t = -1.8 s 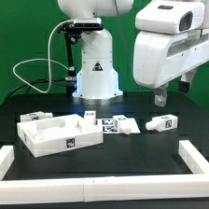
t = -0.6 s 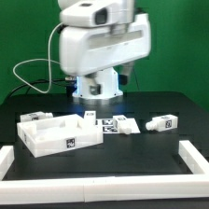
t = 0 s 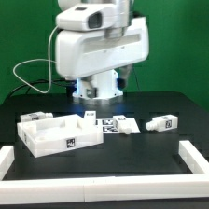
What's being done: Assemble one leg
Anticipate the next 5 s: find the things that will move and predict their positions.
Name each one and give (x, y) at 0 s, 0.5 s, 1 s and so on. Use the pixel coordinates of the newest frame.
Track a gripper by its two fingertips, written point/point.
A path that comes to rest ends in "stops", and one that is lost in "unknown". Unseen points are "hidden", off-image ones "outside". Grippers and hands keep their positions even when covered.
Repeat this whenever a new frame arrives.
white square tabletop: (60, 135) (60, 135) (60, 135) (60, 135) (60, 135) (85, 137) (111, 140) (129, 145) (138, 152) (149, 158) (151, 159)
gripper: (90, 97)/(115, 89) (43, 113)/(69, 105) (37, 118)/(63, 110) (18, 141)/(44, 131) (14, 147)/(35, 139) (28, 141)/(31, 140) (53, 133)/(56, 132) (88, 149)/(91, 148) (89, 150)/(92, 150) (105, 167)/(108, 167) (98, 167)/(114, 166)

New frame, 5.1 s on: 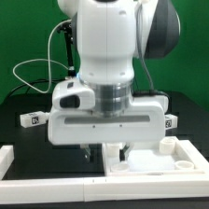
white threaded table leg: hidden (122, 124) (122, 124) (122, 124) (122, 124) (122, 124) (122, 124) (122, 124) (123, 124) (123, 116) (118, 121)
gripper: (94, 161)/(119, 160) (97, 132)/(130, 130) (99, 120)/(130, 119) (104, 116)/(134, 115) (105, 114)/(133, 112) (106, 112)/(134, 111) (116, 121)/(141, 120) (111, 127)/(135, 125) (117, 126)/(131, 125) (118, 118)/(129, 117) (117, 123)/(129, 122)

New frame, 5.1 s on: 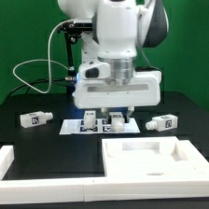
white threaded table leg: (117, 122) (117, 123) (117, 124) (116, 125) (121, 124) (116, 124) (113, 127) (108, 126) (107, 130) stops
gripper: (112, 124)/(124, 123) (111, 125)/(123, 125) (110, 126)/(122, 125) (109, 127)/(117, 124) (121, 127)/(122, 123) (117, 127)/(115, 123) (120, 129)/(112, 125) (116, 128)/(105, 125) (115, 129)/(101, 126) (115, 119)/(90, 112) (113, 118)/(99, 107)

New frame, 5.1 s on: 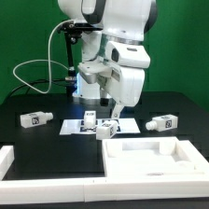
white threaded table leg: (107, 130) (107, 130) (107, 130) (107, 130) (107, 130) (107, 130) (107, 130) (108, 130) (109, 129) (110, 129) (118, 107)
gripper: (113, 117)/(103, 107) (110, 117)/(109, 108) (100, 115)/(119, 109) (98, 114)/(123, 110) (96, 114)/(124, 116) (92, 119)/(120, 120) (90, 122)/(117, 123) (91, 125)/(117, 127) (94, 128)/(119, 129) (102, 128)/(113, 128) (114, 100)/(127, 98)

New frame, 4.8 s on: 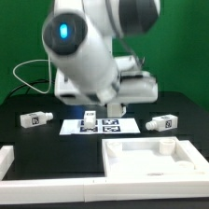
white threaded table leg: (115, 108) (122, 106) (154, 97) (174, 99) (187, 101) (188, 114) (187, 126) (186, 137) (185, 139) (185, 141) (185, 141)
gripper: (109, 108)/(121, 108) (115, 103)/(128, 100) (143, 91)/(158, 87) (150, 91)/(166, 88) (180, 92)/(196, 90) (178, 104)/(194, 102) (176, 119)/(192, 117) (177, 127)/(192, 125) (172, 130)/(188, 129) (175, 131)/(191, 130) (176, 130)/(192, 129)

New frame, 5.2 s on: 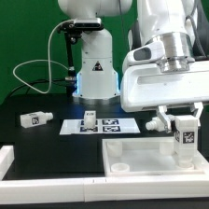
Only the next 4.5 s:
white threaded table leg: (186, 141) (186, 145) (186, 148) (188, 148) (188, 148) (188, 148) (186, 148) (185, 149) (186, 149) (189, 150)
gripper: (176, 131)/(192, 130) (175, 138)/(191, 137) (176, 139)/(192, 137) (167, 140)/(202, 137) (172, 139)/outside (168, 142)/(205, 138) (178, 140)/(195, 140) (182, 141)/(196, 144) (184, 141)/(194, 145) (173, 137)/outside

